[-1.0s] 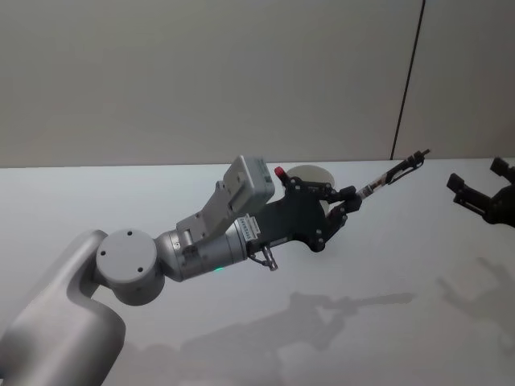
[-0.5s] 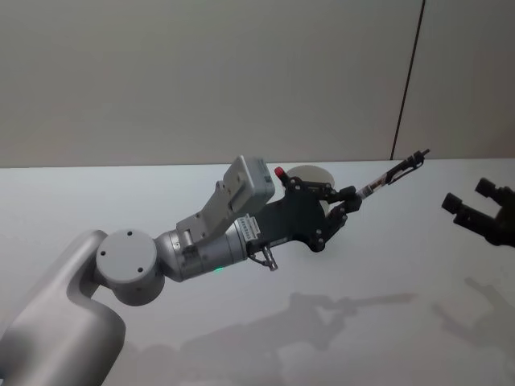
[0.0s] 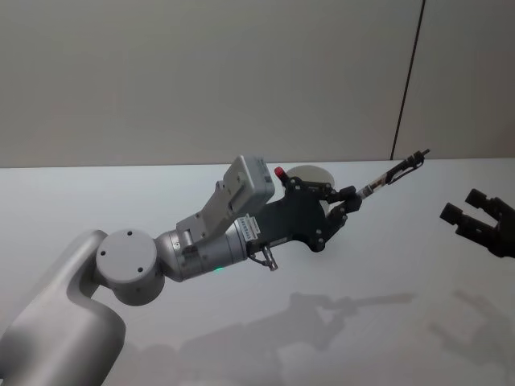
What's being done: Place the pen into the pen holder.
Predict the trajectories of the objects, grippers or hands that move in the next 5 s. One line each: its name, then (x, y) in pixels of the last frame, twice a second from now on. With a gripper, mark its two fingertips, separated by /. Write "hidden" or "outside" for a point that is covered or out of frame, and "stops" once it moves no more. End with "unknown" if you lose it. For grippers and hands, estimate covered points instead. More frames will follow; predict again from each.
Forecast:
robot's right gripper: (444, 213)/(468, 197) (436, 209)/(456, 195) (423, 199)/(442, 187) (405, 192)/(427, 182) (398, 183)/(420, 175) (396, 178)/(416, 172) (394, 173)/(414, 168) (393, 170)/(411, 166) (391, 168)/(407, 164) (395, 163)/(403, 162) (400, 160)/(403, 160)

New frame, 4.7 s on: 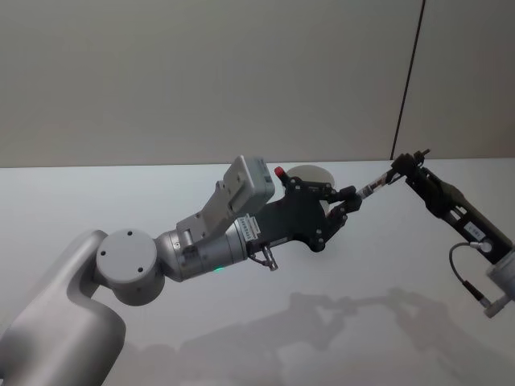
black pen: (378, 183) (377, 181) (376, 179) (385, 170) (402, 157) (397, 139) (373, 132) (351, 129) (336, 131) (328, 135) (320, 173)
robot's left gripper: (351, 196)/(355, 204) (351, 196)/(355, 204) (349, 185)/(364, 214) (342, 175)/(369, 226) stops
robot's right gripper: (398, 162)/(403, 161) (400, 159)/(402, 159) (398, 156)/(400, 155) (404, 148)/(407, 147) (422, 134)/(425, 132) (411, 116)/(415, 114) (378, 106)/(382, 104) (354, 110)/(358, 107) (339, 111)/(343, 108) (331, 113)/(335, 111) (324, 122)/(332, 116)

